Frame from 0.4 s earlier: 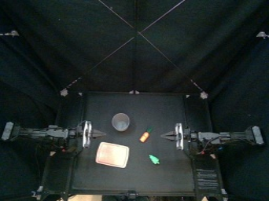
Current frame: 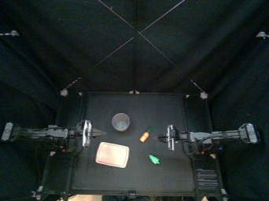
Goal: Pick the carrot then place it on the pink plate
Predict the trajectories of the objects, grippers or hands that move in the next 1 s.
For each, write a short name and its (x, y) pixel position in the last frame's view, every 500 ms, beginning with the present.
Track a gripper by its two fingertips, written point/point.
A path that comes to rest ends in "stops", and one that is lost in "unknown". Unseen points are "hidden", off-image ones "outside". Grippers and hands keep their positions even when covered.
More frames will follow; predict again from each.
right gripper: (153, 138)/(153, 138) (148, 134)/(148, 145) (144, 131)/(144, 143)

